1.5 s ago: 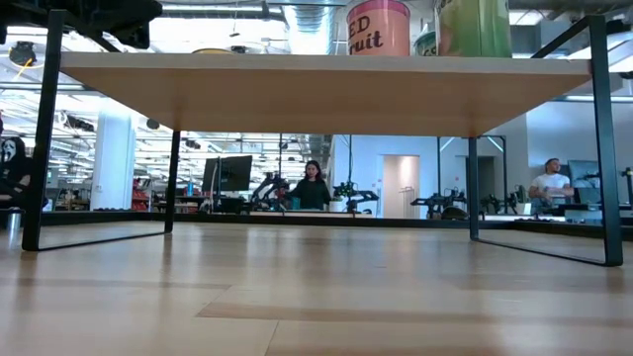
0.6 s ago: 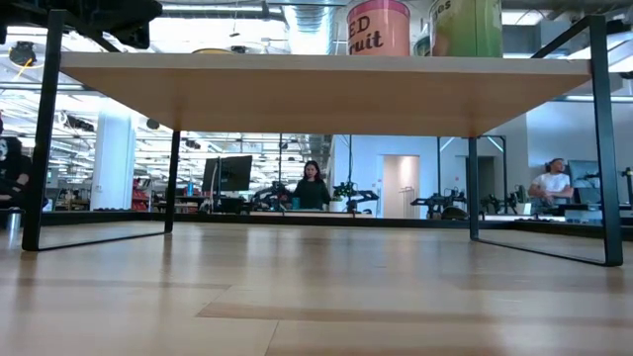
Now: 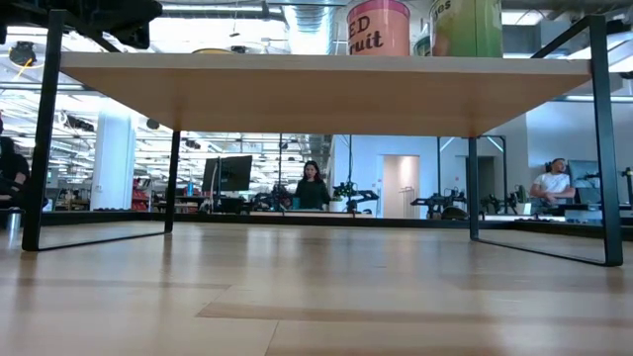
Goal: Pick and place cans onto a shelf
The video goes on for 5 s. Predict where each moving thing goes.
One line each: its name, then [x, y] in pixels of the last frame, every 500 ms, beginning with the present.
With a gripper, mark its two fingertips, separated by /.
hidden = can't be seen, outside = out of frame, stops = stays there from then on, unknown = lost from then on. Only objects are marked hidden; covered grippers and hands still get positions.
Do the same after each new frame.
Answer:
robot's left gripper: [161, 10]/[160, 10] [161, 10]/[160, 10] [161, 10]/[160, 10] [161, 10]/[161, 9] [165, 11]/[164, 11] [167, 15]/[167, 15] outside [103, 13]/[102, 12] outside outside outside
robot's right gripper: outside outside outside [524, 34]/[524, 34] [511, 50]/[511, 50] [490, 71]/[490, 71] [479, 81]/[479, 81] [479, 84]/[478, 85] stops

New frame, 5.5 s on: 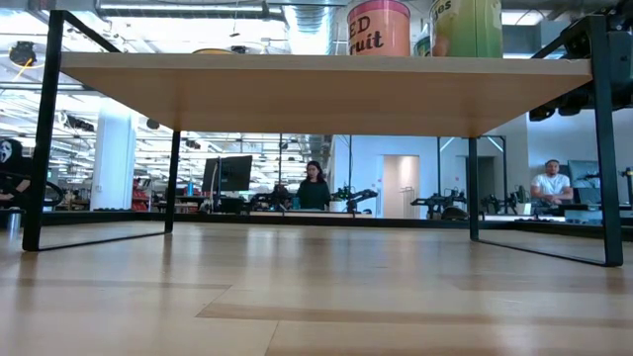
robot's left gripper: outside outside outside [281, 16]/[281, 16] [285, 26]/[285, 25] [285, 31]/[284, 27] [289, 34]/[287, 29] [292, 4]/outside outside outside [173, 23]/[173, 23]

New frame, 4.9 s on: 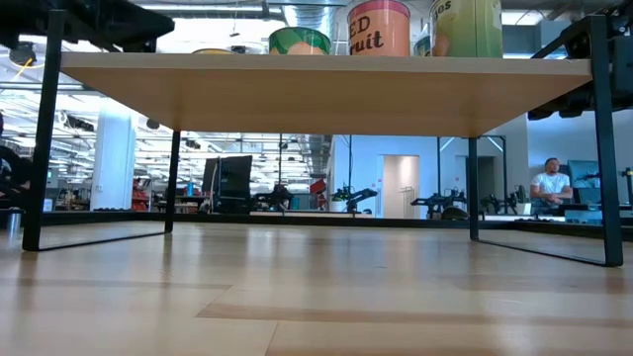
robot's left gripper: [172, 23]/[172, 23] [167, 53]/[167, 53] [167, 73]/[167, 73] [170, 83]/[170, 83] stops

